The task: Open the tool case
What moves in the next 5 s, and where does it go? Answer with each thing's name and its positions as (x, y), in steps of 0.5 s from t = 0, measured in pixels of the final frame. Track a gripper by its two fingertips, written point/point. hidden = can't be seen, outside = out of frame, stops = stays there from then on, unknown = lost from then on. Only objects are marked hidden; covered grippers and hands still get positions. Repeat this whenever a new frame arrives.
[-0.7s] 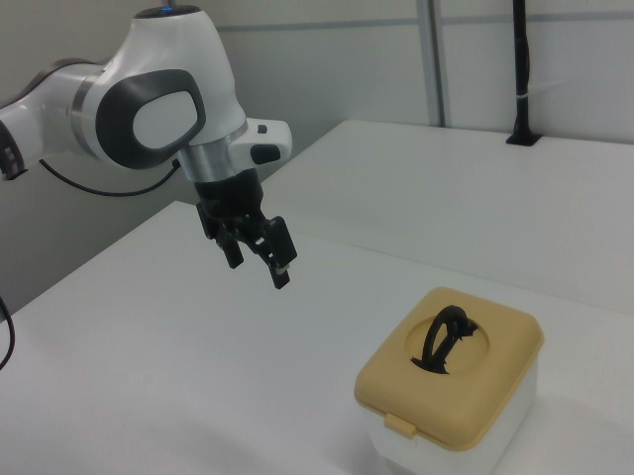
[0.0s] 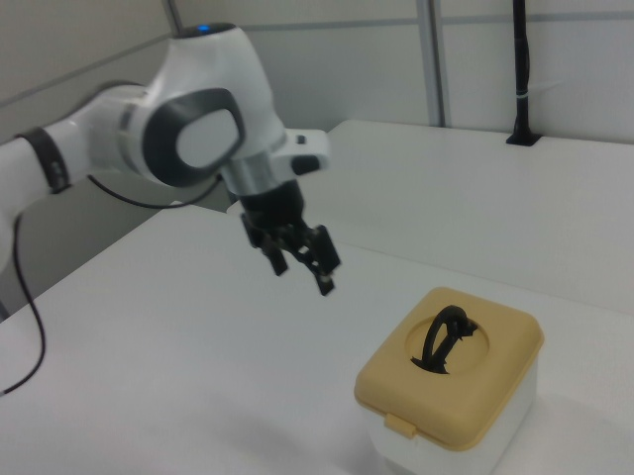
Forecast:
tan lid with black handle: (450, 363) (450, 363) (450, 363) (450, 363) (450, 363) (450, 362) (450, 356) (451, 353) (451, 353) (439, 343) (411, 319)
gripper: (329, 292)/(287, 275) (414, 318)/(366, 299) (450, 324)/(398, 308) (468, 335)/(416, 322) (455, 338)/(432, 331) (449, 337)/(441, 334) (447, 306)/(439, 303) (431, 289)/(420, 286) (460, 310)/(432, 302) (446, 327)/(440, 325) (447, 316)/(442, 315)

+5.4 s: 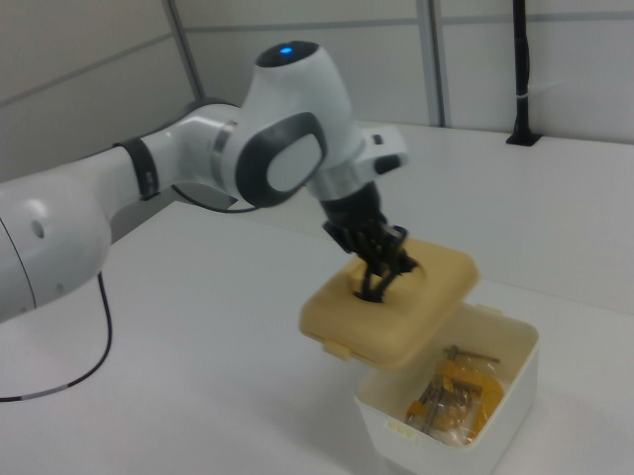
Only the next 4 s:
tan lid with black handle: (389, 300) (331, 328) (304, 354) (303, 361) (306, 364) stops
gripper: (384, 274)/(379, 272) (319, 303)/(315, 302) (297, 336)/(293, 336) (295, 347)/(287, 345) (319, 334)/(288, 330) (346, 305)/(300, 297) (350, 288)/(300, 278) (344, 300)/(294, 285) (335, 302)/(285, 285)

